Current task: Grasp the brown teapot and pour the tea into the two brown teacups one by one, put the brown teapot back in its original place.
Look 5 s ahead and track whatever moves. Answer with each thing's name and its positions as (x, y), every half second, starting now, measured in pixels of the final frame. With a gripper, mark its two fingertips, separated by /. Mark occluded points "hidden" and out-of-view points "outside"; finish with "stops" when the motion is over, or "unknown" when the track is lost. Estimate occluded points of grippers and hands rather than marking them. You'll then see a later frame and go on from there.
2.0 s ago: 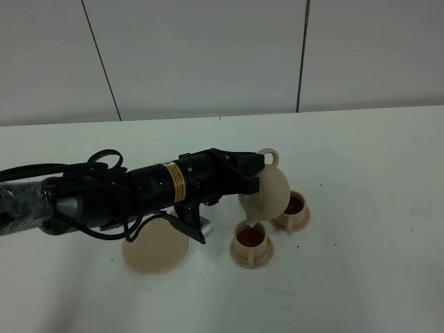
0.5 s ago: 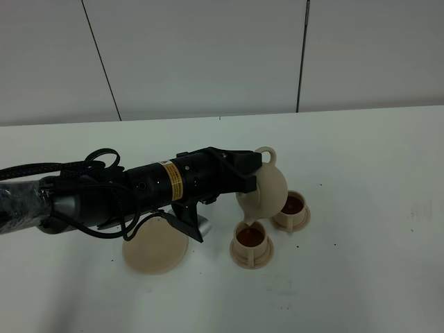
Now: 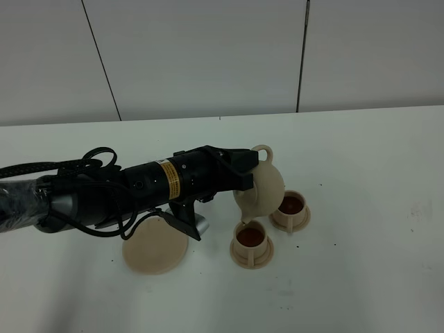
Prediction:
brown teapot: (259, 188) (260, 188) (261, 188) (261, 188) (261, 187) (261, 187) (262, 184) (261, 177) (253, 158) (228, 148) (206, 152)
black robot gripper: (258, 159)/(256, 154) (259, 159)/(257, 154) (260, 159)/(258, 154) (261, 159)/(259, 154) (260, 158)/(258, 153) (260, 157)/(258, 152) (258, 154)/(256, 149) (253, 149)/(250, 144) (235, 135)/(233, 130) (204, 136)/(201, 131) (176, 152)/(175, 144)

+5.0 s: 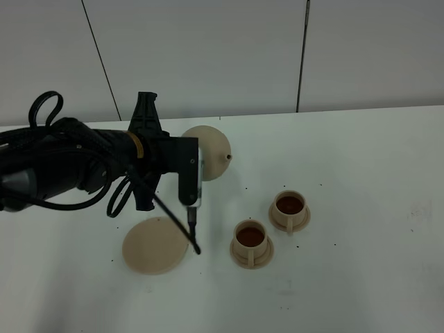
brown teapot: (204, 153) (202, 176) (199, 199) (196, 214) (187, 220) (165, 220) (142, 215) (137, 221) (144, 231) (146, 236) (146, 236)
black robot gripper: (173, 153)/(173, 145) (171, 178)/(169, 170) (168, 203)/(166, 195) (165, 219)/(162, 211) (157, 225)/(153, 217) (137, 232)/(131, 226) (114, 238)/(106, 233) (115, 249)/(106, 245) (125, 262)/(116, 257) (129, 266)/(120, 262) (129, 267)/(120, 263)

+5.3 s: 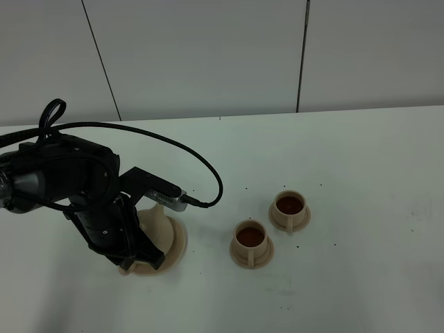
black robot gripper: (129, 268)/(119, 263) (128, 270)/(115, 264) (125, 270)/(108, 262) (89, 257)/(71, 250) outside outside outside outside outside outside outside

